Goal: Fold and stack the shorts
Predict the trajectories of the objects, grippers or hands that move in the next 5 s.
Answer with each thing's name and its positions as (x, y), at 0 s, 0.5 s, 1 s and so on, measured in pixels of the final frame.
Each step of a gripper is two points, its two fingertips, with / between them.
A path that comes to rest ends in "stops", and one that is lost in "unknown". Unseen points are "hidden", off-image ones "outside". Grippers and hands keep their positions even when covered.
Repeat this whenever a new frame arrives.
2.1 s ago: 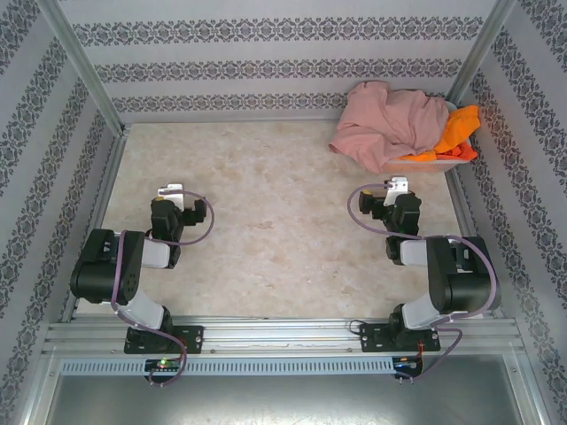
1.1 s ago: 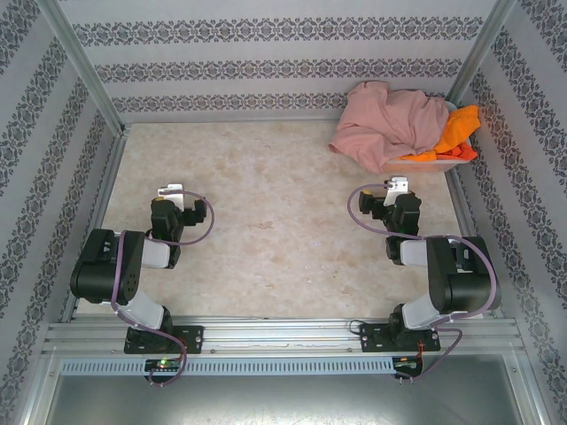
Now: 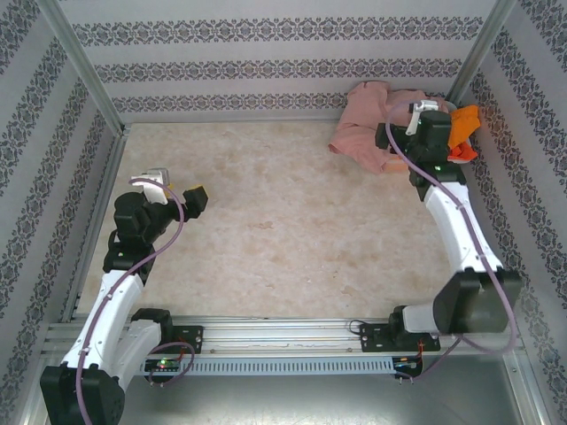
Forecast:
pink shorts: (385, 124) (385, 124) (385, 123) (384, 123) (377, 117) (361, 143) (346, 166) (340, 175) stops
robot's left gripper: (173, 184)/(202, 185) (182, 194)/(207, 193) (183, 197)/(208, 195) (184, 198)/(208, 196) (184, 198)/(208, 196) (184, 199)/(208, 196) (182, 196)/(207, 194) (189, 200)/(211, 195) (242, 217)/(262, 220) (256, 221)/(276, 228) (262, 222)/(268, 224)
robot's right gripper: (385, 127)/(418, 132) (399, 145)/(416, 162) (390, 149)/(397, 164) (391, 147)/(391, 148) (398, 103)/(398, 103) (352, 74)/(352, 74) (272, 182)/(300, 173) (292, 205)/(319, 195) (359, 191)/(385, 204) (362, 202)/(386, 218) (360, 204)/(382, 221)

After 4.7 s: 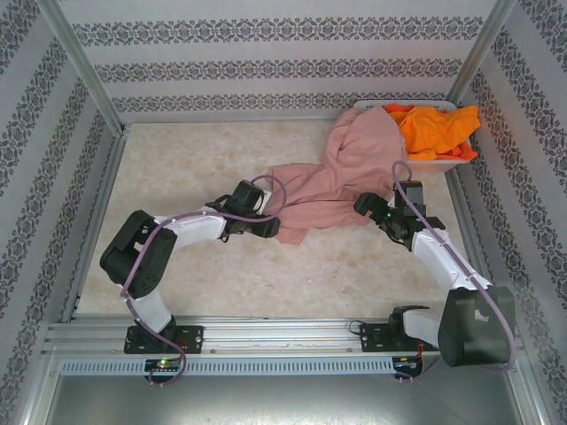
pink shorts: (340, 175) (340, 175) (322, 161) (320, 160) (314, 159) (300, 154) (285, 150) (262, 169) (245, 199) (260, 200) (264, 199)
robot's left gripper: (258, 220)/(275, 226) (261, 219)/(261, 220) (218, 175)/(221, 176) (192, 199)/(219, 200) (193, 210)/(219, 208) (193, 214)/(220, 211) (189, 208)/(216, 204) (169, 188)/(199, 186) (163, 185)/(195, 181) (176, 189)/(206, 183) (181, 222)/(207, 209)
robot's right gripper: (360, 204)/(383, 220) (359, 205)/(382, 221) (346, 209)/(369, 220) (307, 214)/(331, 205) (305, 218)/(323, 207) (313, 215)/(318, 212) (284, 170)/(284, 169) (236, 109)/(236, 109) (258, 129)/(258, 129) (316, 166)/(340, 174) (260, 212)/(288, 203)

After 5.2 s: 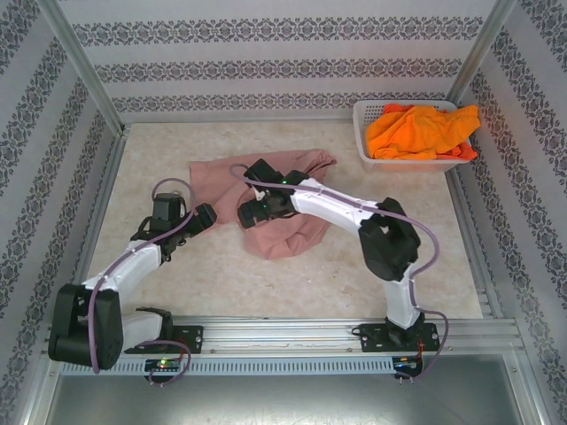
pink shorts: (264, 199) (264, 199) (255, 198) (246, 197) (237, 196) (234, 195) (227, 186) (233, 186) (234, 184) (237, 177) (279, 167)
robot's left gripper: (188, 226)/(210, 213) (206, 220)/(206, 220) (171, 132)/(171, 132) (194, 107)/(208, 99) (194, 178)/(214, 169) (195, 205)/(213, 194) (205, 209)/(221, 199) (233, 243)/(251, 243) (245, 238)/(266, 248) (253, 218)/(253, 219) (219, 135)/(232, 142)
robot's right gripper: (249, 218)/(275, 209) (257, 212)/(257, 212) (308, 164)/(308, 164) (313, 227)/(341, 227) (303, 215)/(321, 226) (295, 224)/(307, 244) (293, 205)/(293, 205) (307, 200)/(307, 200) (308, 197)/(309, 197) (315, 182)/(316, 182) (332, 137)/(332, 138)

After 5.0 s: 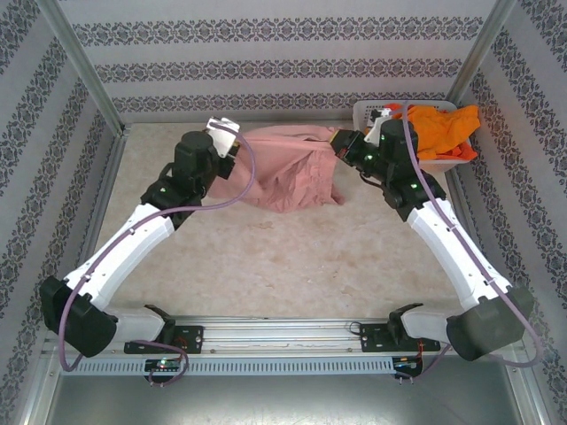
pink shorts: (279, 167) (273, 192) (273, 199) (273, 206) (273, 206) (275, 191) (254, 135) (238, 99) (240, 145) (247, 191) (248, 205)
robot's left gripper: (217, 135)/(231, 142) (200, 216)/(226, 219) (208, 250)/(225, 234) (216, 269)/(221, 252) (222, 267)/(226, 255) (209, 199)/(209, 198) (174, 112)/(174, 112) (117, 8)/(117, 8) (118, 88)/(118, 88) (155, 204)/(155, 204) (165, 193)/(165, 193)
robot's right gripper: (332, 137)/(333, 138) (339, 201)/(339, 201) (346, 213)/(346, 213) (347, 216)/(347, 216) (348, 216)/(348, 216) (349, 204)/(350, 205) (333, 111)/(334, 111) (309, 17)/(309, 17) (327, 70)/(327, 70) (320, 218)/(320, 218) (319, 228)/(319, 228)

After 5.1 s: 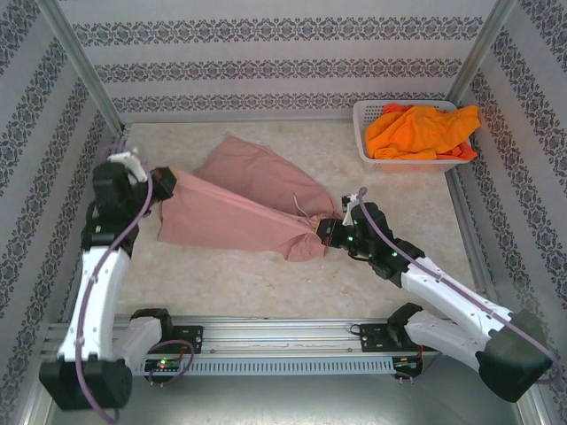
pink shorts: (246, 205) (253, 182) (261, 152) (231, 75) (234, 143) (246, 181) (256, 184) (262, 185) stops
robot's left gripper: (170, 171)/(170, 171) (211, 116)/(211, 116) (209, 84)/(209, 84) (111, 5)/(112, 5) (145, 117)/(146, 117) (176, 146)/(176, 146) (195, 126)/(195, 126) (190, 110)/(208, 103) (200, 146)/(222, 136) (215, 196)/(235, 185) (202, 198)/(221, 186)
robot's right gripper: (319, 226)/(319, 226) (338, 204)/(338, 205) (343, 166)/(343, 166) (318, 32)/(318, 32) (322, 100)/(322, 100) (339, 177)/(339, 177) (339, 179)/(339, 179) (335, 157)/(351, 172) (300, 170)/(318, 184) (296, 200)/(315, 214) (306, 210)/(324, 225)

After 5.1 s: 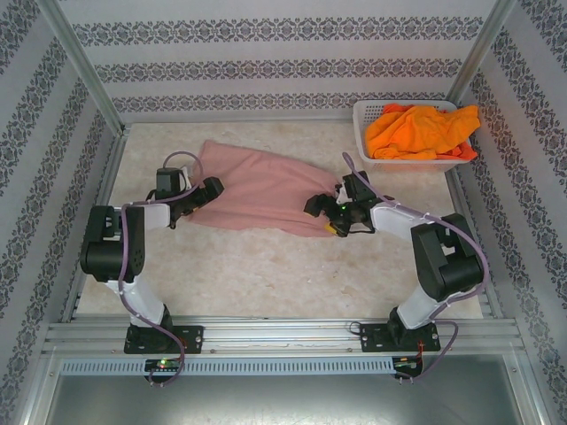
pink shorts: (260, 189) (254, 190) (252, 190) (252, 190) (251, 190) (250, 189) (241, 191) (230, 193) stops
robot's left gripper: (200, 199)/(219, 186) (190, 184)/(209, 172) (201, 201)/(220, 189) (195, 211)/(214, 198) (208, 177)/(229, 172) (309, 175)/(317, 176) (309, 201)/(310, 200) (298, 207)/(298, 207) stops
robot's right gripper: (307, 212)/(325, 226) (312, 185)/(330, 197) (296, 165)/(314, 178) (301, 166)/(319, 182) (307, 151)/(327, 166) (357, 187)/(381, 198) (349, 202)/(368, 215) (313, 203)/(328, 216) (298, 205)/(310, 219) (299, 208)/(311, 222) (294, 211)/(307, 224)

